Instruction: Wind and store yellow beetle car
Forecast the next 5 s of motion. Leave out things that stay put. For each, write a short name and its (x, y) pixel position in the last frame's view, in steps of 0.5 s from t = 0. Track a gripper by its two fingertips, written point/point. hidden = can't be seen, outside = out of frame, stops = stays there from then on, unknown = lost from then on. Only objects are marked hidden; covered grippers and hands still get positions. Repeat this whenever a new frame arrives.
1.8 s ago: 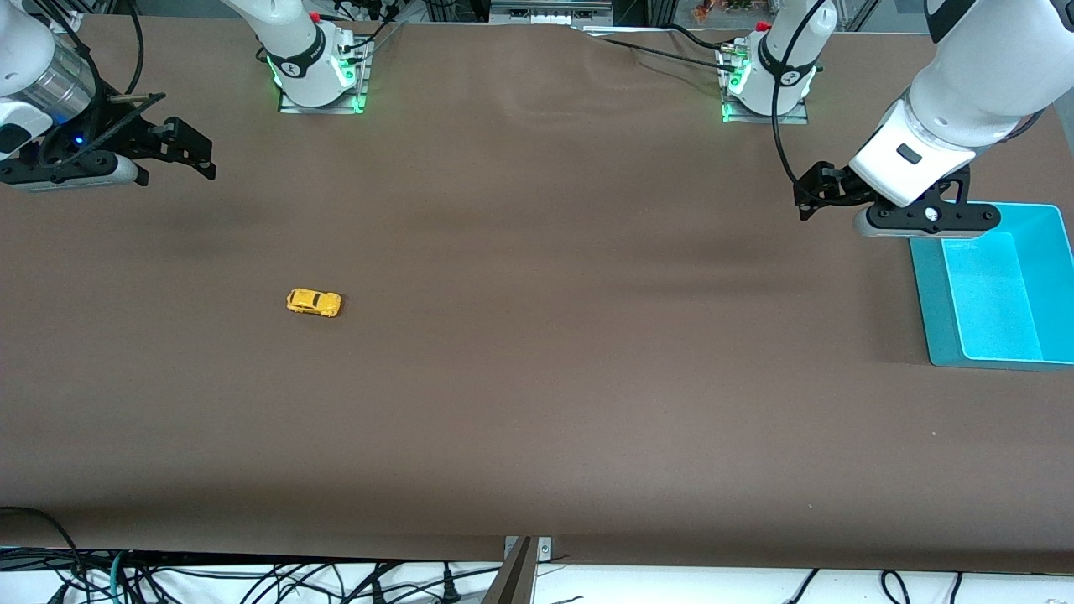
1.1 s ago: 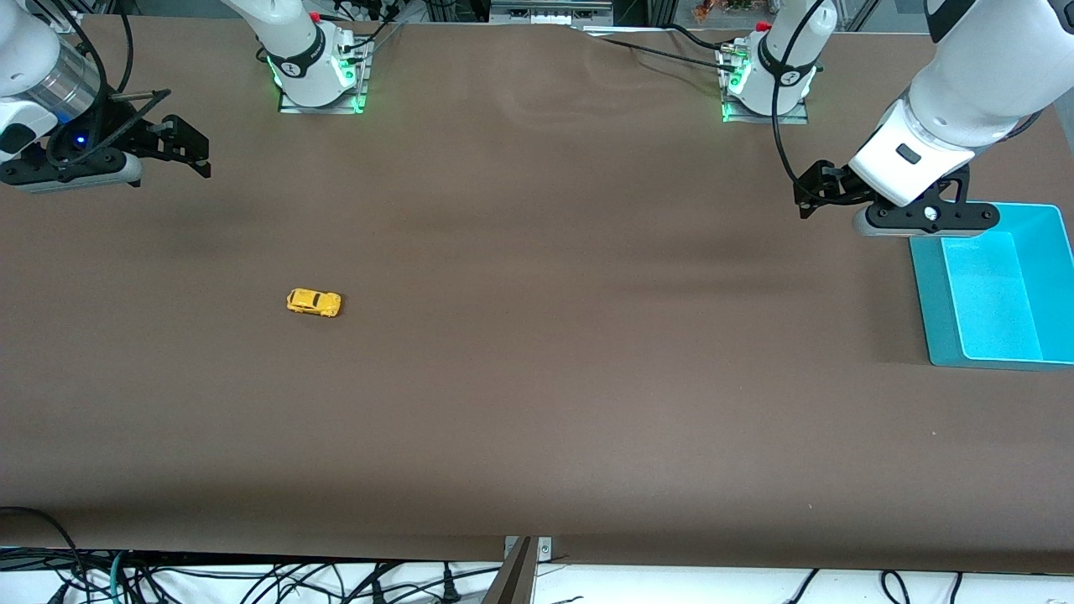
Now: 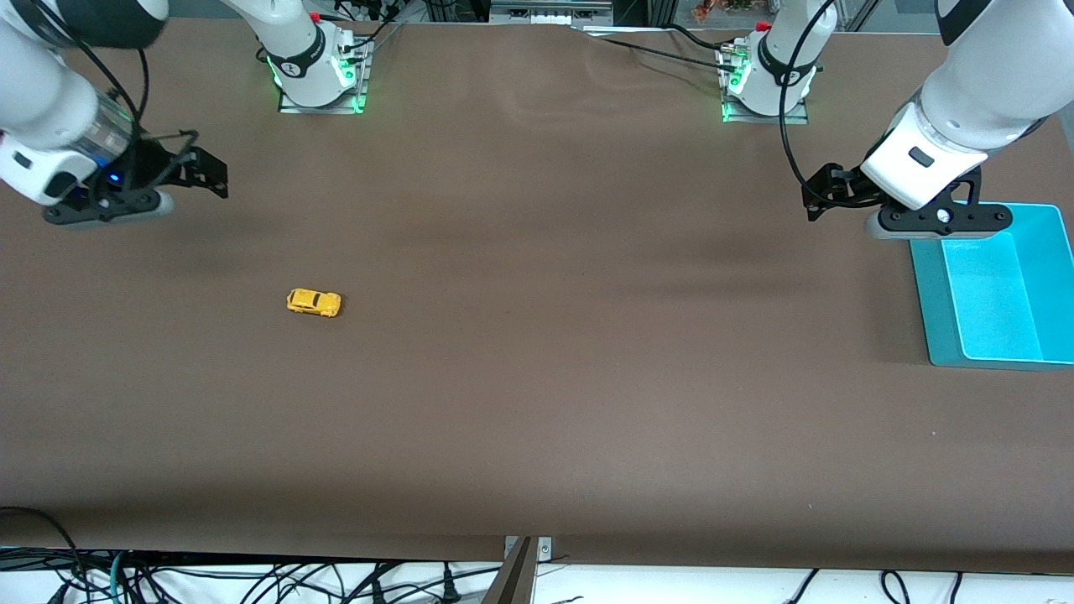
yellow beetle toy car: (314, 302) (314, 302) (314, 302) (314, 302) (314, 302) (314, 302) (321, 301) (327, 295) (330, 290) (321, 293) (277, 296)
robot's right gripper: (162, 203)/(223, 194) (215, 252)/(266, 233) (260, 273)/(297, 239) (269, 299)/(292, 259) (292, 311)/(307, 271) (299, 315)/(311, 277) (310, 310)/(317, 289) (319, 303)/(321, 283) (323, 301)/(325, 282) (318, 303)/(319, 283) (275, 307)/(276, 288)

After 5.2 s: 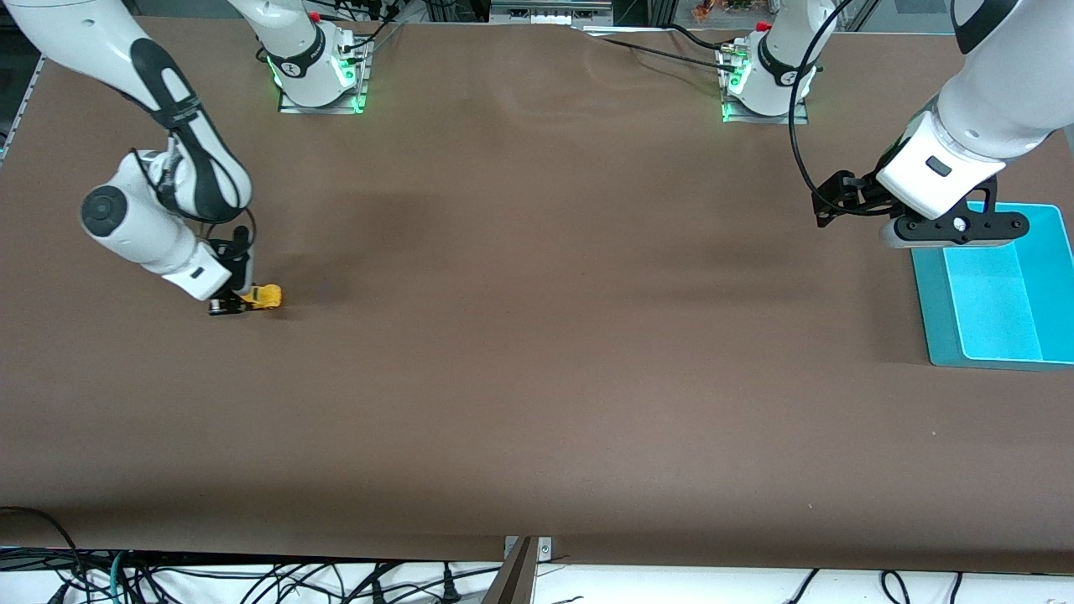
yellow beetle toy car: (255, 297) (253, 294) (324, 288) (489, 275) (683, 259) (816, 246) (873, 241) (883, 240) stops
robot's left gripper: (822, 220)/(890, 218) (824, 220)/(893, 218) (827, 220)/(896, 219) (827, 220)/(895, 219) (819, 204)/(886, 205) (818, 173)/(874, 198) (850, 184)/(884, 226) (866, 179)/(884, 226) (891, 206)/(901, 248) (873, 216)/(882, 254) (879, 224)/(885, 252)
robot's right gripper: (248, 307)/(249, 288) (238, 307)/(239, 286) (243, 321)/(246, 279) (173, 319)/(194, 271) (116, 268)/(162, 224) (93, 232)/(153, 203) (73, 211)/(137, 189) (74, 208)/(139, 190) (94, 204)/(159, 191) (99, 204)/(164, 192) (111, 213)/(174, 201)

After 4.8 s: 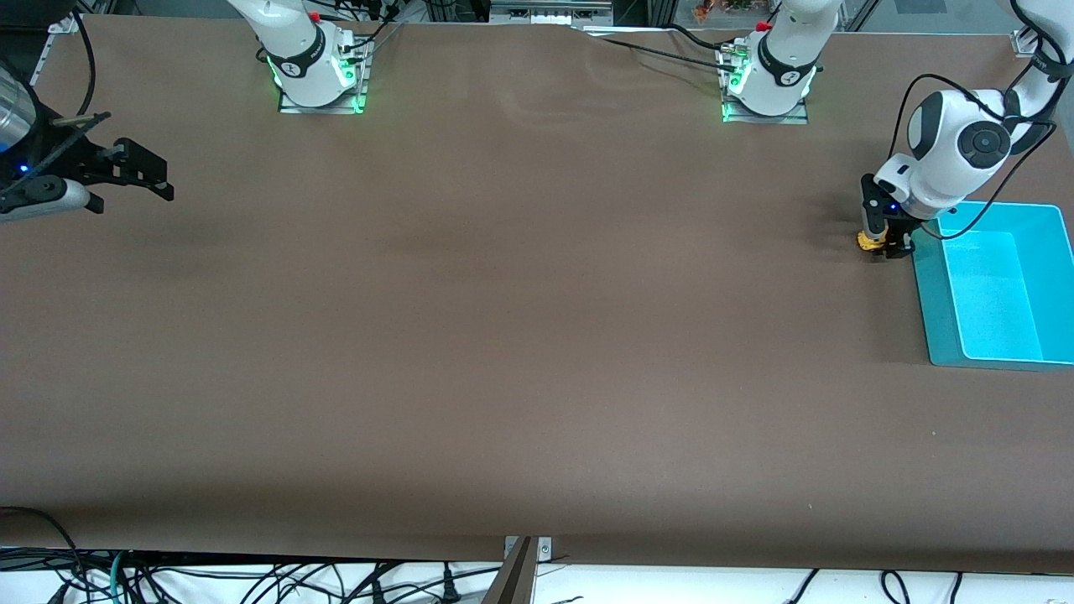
yellow beetle toy car: (883, 240) (888, 237) (919, 244) (952, 252) (985, 260) (995, 270) (980, 280) stops
robot's left gripper: (878, 223)/(884, 253) (890, 227)/(893, 246) (885, 245)/(890, 263) (895, 255)/(901, 277) (994, 245)/(1001, 268) (1001, 268)/(1006, 288) (1024, 260)/(1039, 303) (1049, 251)/outside (984, 245)/(1047, 284) (934, 231)/(1008, 249) (915, 235)/(982, 248)
robot's right gripper: (104, 207)/(168, 195) (117, 226)/(179, 213) (109, 229)/(168, 216) (102, 232)/(162, 216) (124, 237)/(180, 220) (107, 223)/(166, 208) (100, 224)/(160, 209) (91, 226)/(154, 211) (62, 218)/(130, 205) (85, 219)/(153, 210) (116, 219)/(184, 209)

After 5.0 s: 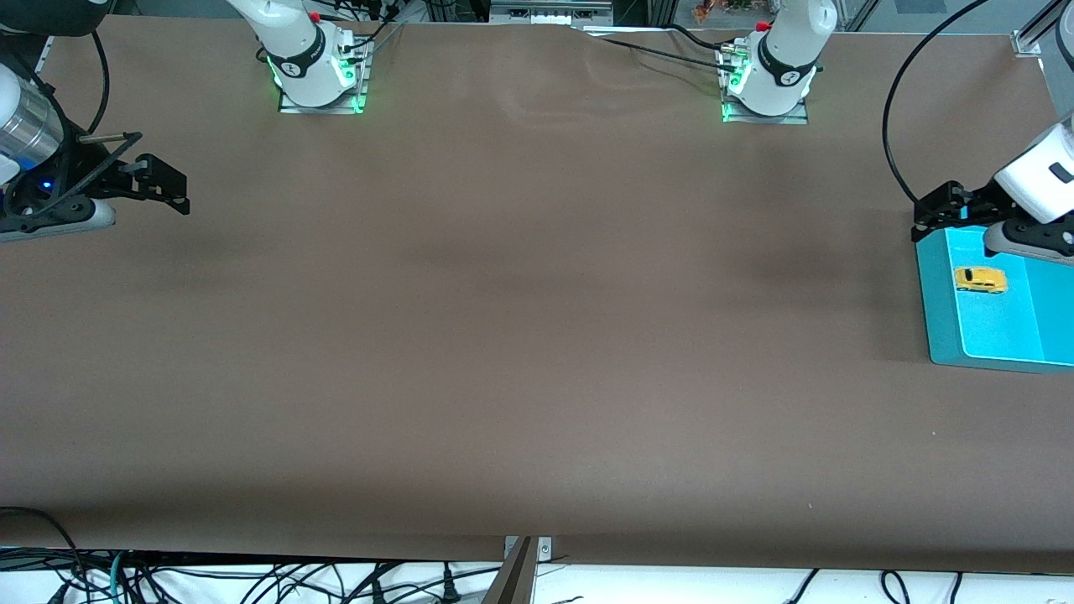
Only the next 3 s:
robot's left gripper: (917, 235)/(985, 249) (901, 234)/(968, 247) stops
robot's right gripper: (116, 218)/(184, 209) (113, 219)/(181, 209) (112, 219)/(180, 208) (109, 219)/(177, 208) (96, 219)/(165, 209) stops

